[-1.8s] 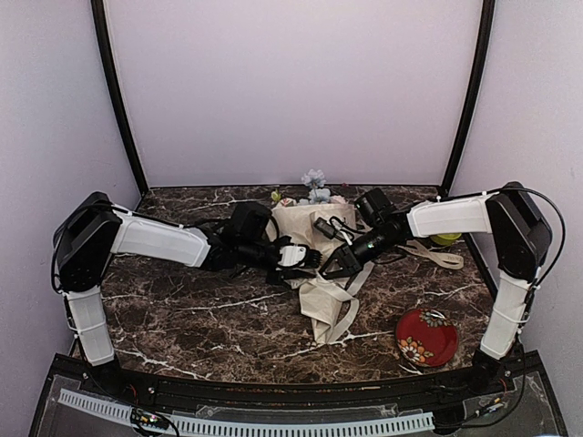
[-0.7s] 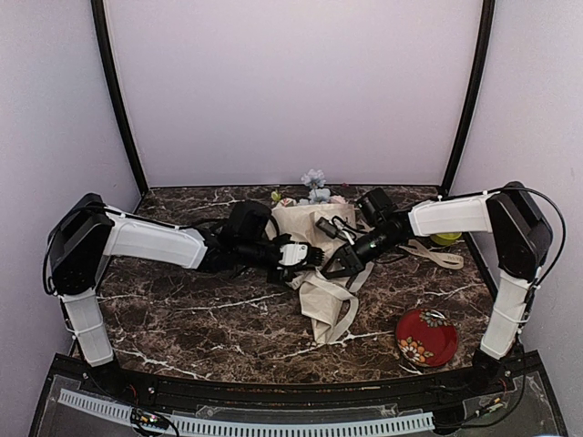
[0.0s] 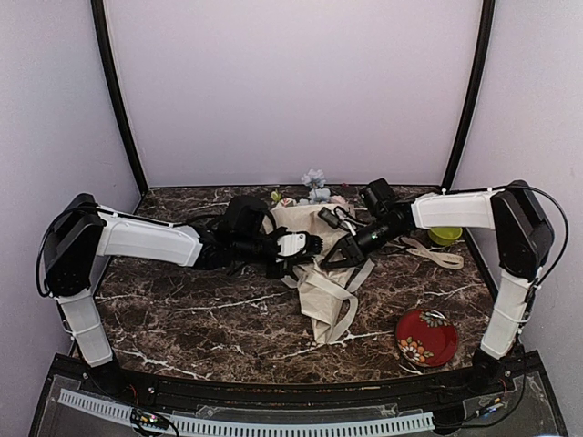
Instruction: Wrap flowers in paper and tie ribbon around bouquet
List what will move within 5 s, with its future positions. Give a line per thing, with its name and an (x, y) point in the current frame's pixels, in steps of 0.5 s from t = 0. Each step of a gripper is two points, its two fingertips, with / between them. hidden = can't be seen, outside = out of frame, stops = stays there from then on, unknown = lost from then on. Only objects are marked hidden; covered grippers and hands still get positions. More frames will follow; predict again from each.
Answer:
robot's left gripper: (314, 260)/(314, 261) (310, 262)/(310, 263) (310, 259)/(310, 262) (309, 257)/(310, 267) (304, 277)/(304, 280) (305, 279)/(305, 287) (306, 272)/(305, 290) (308, 265)/(308, 285) (310, 260)/(311, 286) (314, 271)/(312, 293) (319, 276)/(317, 297)
robot's right gripper: (323, 266)/(324, 265) (311, 268)/(313, 266) (307, 270)/(309, 268) (309, 275)/(309, 273) (310, 278)/(309, 275) (313, 280)/(314, 278) (319, 275)/(321, 271) (322, 280)/(324, 277) (325, 286)/(327, 283) stops

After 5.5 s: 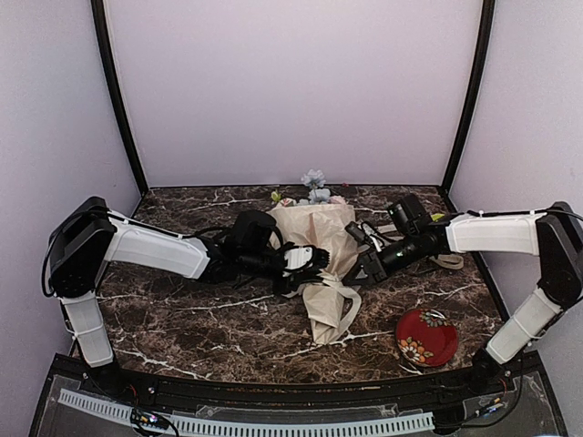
robot's left gripper: (321, 275)/(321, 280) (322, 275)/(322, 276) (322, 274)/(322, 275) (325, 264)/(326, 271) (327, 265)/(327, 266) (326, 267)/(326, 268) (328, 269)/(328, 270) (326, 274)/(327, 283) (307, 264)/(307, 283) (303, 249)/(303, 250) (318, 262)/(318, 265)
robot's right gripper: (343, 282)/(349, 280) (342, 282)/(350, 279) (341, 291)/(343, 290) (340, 290)/(340, 290) (333, 279)/(334, 279) (328, 274)/(328, 274) (325, 268)/(325, 268) stops

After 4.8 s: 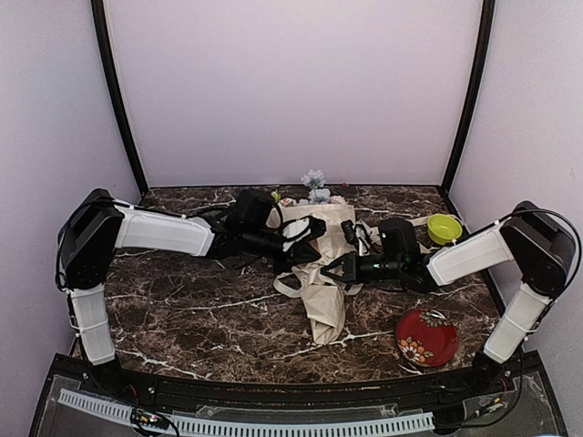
robot's left gripper: (318, 257)/(318, 258) (316, 257)/(317, 271) (316, 259)/(313, 276) (316, 262)/(314, 275) (316, 269)/(317, 273) (313, 261)/(313, 262) (312, 258)/(313, 259) (312, 256)/(313, 257) (311, 259)/(312, 260) (312, 260)/(312, 261) (308, 253)/(311, 263)
robot's right gripper: (322, 271)/(322, 271) (321, 270)/(322, 270) (322, 268)/(322, 268) (322, 268)/(322, 268) (322, 265)/(322, 265) (327, 261)/(333, 261) (324, 259)/(328, 258) (323, 263)/(323, 263) (321, 252)/(322, 252) (316, 256)/(316, 256) (311, 261)/(313, 259)

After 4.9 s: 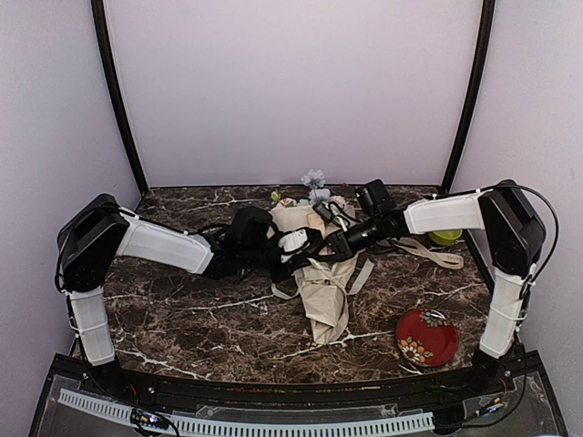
robot's left gripper: (309, 256)/(311, 263) (308, 254)/(311, 262) (309, 256)/(311, 263) (305, 257)/(309, 270) (308, 262)/(308, 263) (309, 260)/(309, 261) (310, 260)/(310, 261) (309, 260)/(310, 261) (308, 262)/(308, 263) (303, 267)/(303, 268) (305, 267)/(305, 268)
robot's right gripper: (311, 259)/(313, 258) (316, 267)/(316, 267) (314, 271)/(316, 270) (315, 267)/(315, 267) (315, 266)/(316, 265) (319, 264)/(321, 263) (316, 268)/(318, 267) (310, 270)/(313, 269) (312, 275)/(312, 275) (315, 259)/(315, 259) (315, 254)/(316, 254)

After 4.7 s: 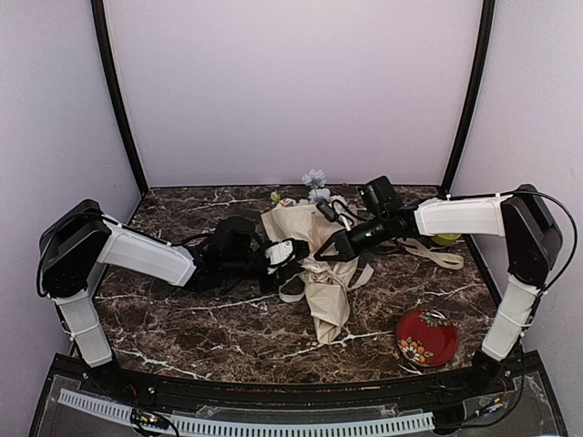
robot's left gripper: (303, 269)/(303, 270) (307, 268)/(307, 269) (308, 274)/(308, 275) (309, 275)/(309, 276) (309, 274)/(309, 275) (295, 259)/(300, 287) (281, 284)/(285, 316) (286, 297)/(286, 298) (286, 288)/(286, 289) (285, 286)/(286, 286) (280, 271)/(280, 272)
robot's right gripper: (316, 258)/(316, 258) (315, 254)/(317, 254) (318, 260)/(320, 259) (317, 259)/(318, 258) (318, 264)/(319, 263) (319, 261)/(319, 261) (319, 261)/(319, 261) (319, 258)/(319, 258) (334, 246)/(334, 246) (344, 250)/(344, 250) (358, 271)/(358, 271)

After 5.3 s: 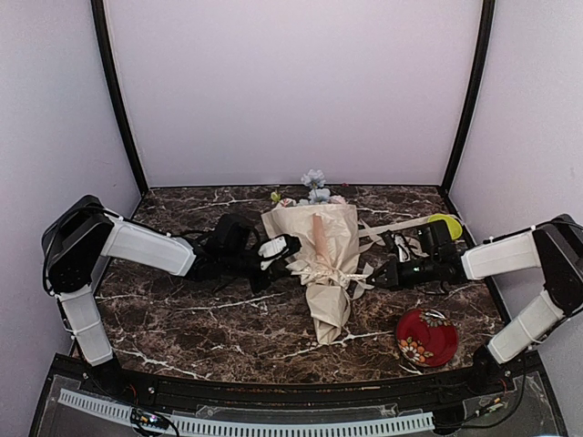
robot's left gripper: (285, 271)/(286, 272) (287, 270)/(287, 271) (282, 269)/(282, 270) (276, 274)/(278, 283) (295, 271)/(296, 273) (305, 273)/(306, 280) (309, 275)/(310, 288) (309, 277)/(310, 288) (300, 276)/(300, 277) (283, 273)/(283, 274) (279, 269)/(279, 269)
robot's right gripper: (370, 280)/(370, 281) (373, 272)/(373, 272) (366, 268)/(366, 268) (369, 272)/(369, 272) (370, 273)/(370, 273) (369, 273)/(369, 273) (369, 274)/(369, 274) (368, 273)/(368, 273) (371, 272)/(371, 272) (381, 268)/(381, 268) (386, 272)/(386, 272)

